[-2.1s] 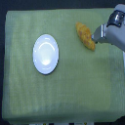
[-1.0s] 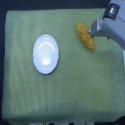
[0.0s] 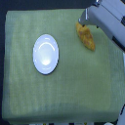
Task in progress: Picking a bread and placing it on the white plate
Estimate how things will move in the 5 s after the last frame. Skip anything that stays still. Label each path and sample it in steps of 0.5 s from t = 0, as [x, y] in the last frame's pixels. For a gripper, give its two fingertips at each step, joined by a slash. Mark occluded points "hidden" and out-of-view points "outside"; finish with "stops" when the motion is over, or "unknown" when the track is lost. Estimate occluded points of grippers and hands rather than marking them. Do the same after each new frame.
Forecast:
golden bread: [86, 36] [86, 36] [86, 36] [86, 36] [86, 36] [86, 36] [86, 35] [86, 34] [87, 34] [87, 33] [87, 32]
robot gripper: [83, 26]/[97, 27] [80, 26]/[94, 27] [79, 28]/[92, 30] [78, 31]/[90, 32] [77, 33]/[89, 34] [78, 34]/[90, 35] [79, 33]/[90, 34] [80, 33]/[90, 34] [81, 32]/[89, 33] [82, 31]/[89, 32] [82, 30]/[89, 31]

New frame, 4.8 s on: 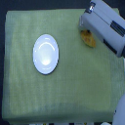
golden bread: [87, 33] [87, 31] [87, 29] [76, 31] [60, 36] [50, 41] [47, 44] stops
robot gripper: [82, 31]/[89, 32] [83, 28]/[90, 29] [82, 26]/[89, 27] [72, 28]/[79, 29] [55, 33]/[62, 34] [46, 38]/[53, 40] [43, 41]/[50, 42] [42, 41]/[52, 43] [41, 42]/[54, 44] [40, 40]/[55, 42] [40, 37]/[54, 39]

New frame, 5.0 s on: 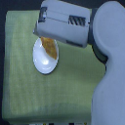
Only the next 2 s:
robot gripper: [40, 37]/[54, 39] [44, 27]/[60, 29] [57, 32]/[73, 34] [69, 36]/[86, 38] [82, 38]/[98, 39]

